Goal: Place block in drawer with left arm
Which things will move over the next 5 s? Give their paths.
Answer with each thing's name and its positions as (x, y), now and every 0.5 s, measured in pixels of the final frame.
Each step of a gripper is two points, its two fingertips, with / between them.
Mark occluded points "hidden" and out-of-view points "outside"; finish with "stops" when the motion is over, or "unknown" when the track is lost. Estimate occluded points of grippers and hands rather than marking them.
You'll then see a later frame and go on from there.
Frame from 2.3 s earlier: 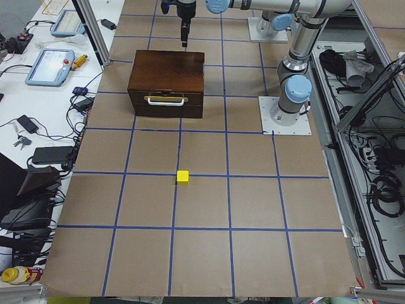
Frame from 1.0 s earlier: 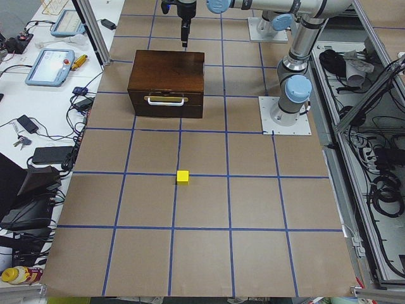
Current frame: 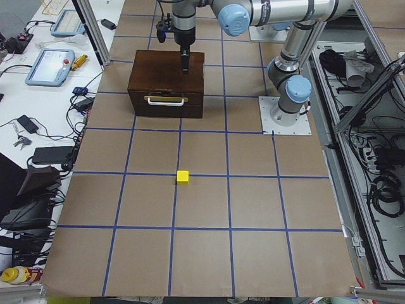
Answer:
wooden drawer with white handle: (166, 94) (166, 94) (166, 94) (166, 94) (166, 94) (166, 94) (166, 94) (166, 94) (166, 97) (166, 102) (165, 108)
robot's left gripper: (186, 76)/(186, 61) (188, 108)/(189, 90) (185, 127)/(187, 108) (176, 127)/(177, 108) (171, 122)/(172, 103) (167, 118)/(168, 100) (166, 121)/(167, 103) (166, 123)/(167, 106) (165, 128)/(166, 111) (166, 138)/(167, 120) (169, 147)/(169, 128)

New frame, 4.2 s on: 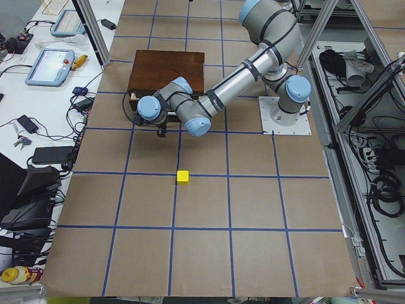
wooden drawer with white handle: (166, 99) (165, 104) (165, 109) (165, 114) stops
robot's left gripper: (165, 131)/(166, 114) (167, 141)/(167, 122) (169, 149)/(169, 131) (170, 152)/(170, 133) (170, 142)/(171, 122) (183, 115)/(184, 95) (188, 85)/(188, 67) (183, 57)/(181, 42) (184, 50)/(184, 36) (184, 52)/(184, 38) (183, 71)/(185, 57)

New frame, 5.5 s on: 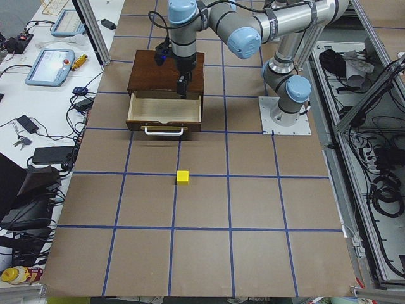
yellow block: (183, 177) (183, 177) (183, 177) (183, 177) (183, 177) (183, 177) (183, 178) (182, 178) (182, 178) (181, 176) (174, 157)
robot's left gripper: (184, 97)/(189, 81) (183, 123)/(195, 107) (179, 151)/(197, 140) (175, 165)/(195, 161) (174, 172)/(193, 172) (174, 176)/(193, 176) (174, 178)/(193, 178) (174, 178)/(192, 179) (178, 179)/(189, 180) (178, 179)/(188, 180) (175, 174)/(186, 174)

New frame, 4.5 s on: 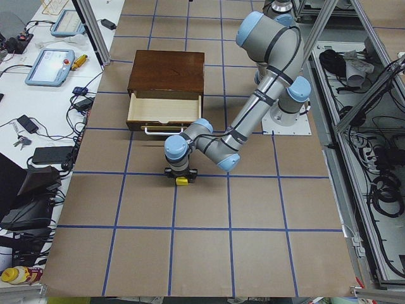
yellow block: (182, 178) (175, 158) (168, 138) (162, 120) (165, 116) (168, 112) stops
robot's left gripper: (178, 179)/(188, 180) (175, 175)/(187, 175) (167, 151)/(180, 150) (156, 120)/(168, 120) (159, 110)/(169, 110) (165, 112)/(176, 111) (160, 102)/(179, 101) (176, 84)/(196, 80) (182, 75)/(199, 65) (181, 59)/(191, 48) (185, 53)/(187, 41)

